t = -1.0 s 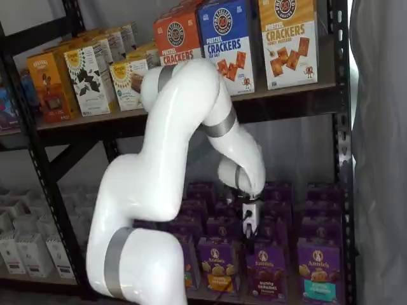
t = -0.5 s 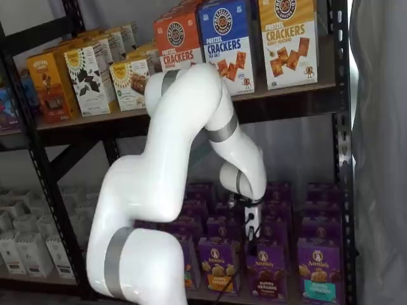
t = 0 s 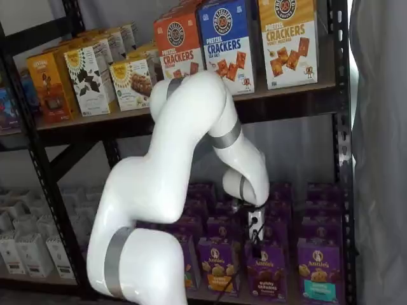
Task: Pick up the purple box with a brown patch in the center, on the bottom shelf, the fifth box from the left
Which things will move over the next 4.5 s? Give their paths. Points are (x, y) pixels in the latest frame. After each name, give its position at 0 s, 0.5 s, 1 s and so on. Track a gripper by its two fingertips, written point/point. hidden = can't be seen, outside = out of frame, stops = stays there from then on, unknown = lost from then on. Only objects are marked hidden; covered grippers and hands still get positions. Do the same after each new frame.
purple chocolate Bunny Grahams box: (266, 271) (266, 271) (266, 271) (266, 271) (266, 271) (266, 270) (265, 269) (263, 271) (258, 273) (251, 274)
gripper: (257, 255)/(259, 234) (259, 261)/(261, 239) (259, 261)/(261, 242) (260, 261)/(261, 245) (260, 260)/(261, 245) (260, 259)/(261, 247) (260, 258)/(260, 249) (257, 259)/(258, 249) (252, 260)/(253, 251) (245, 259)/(247, 249)

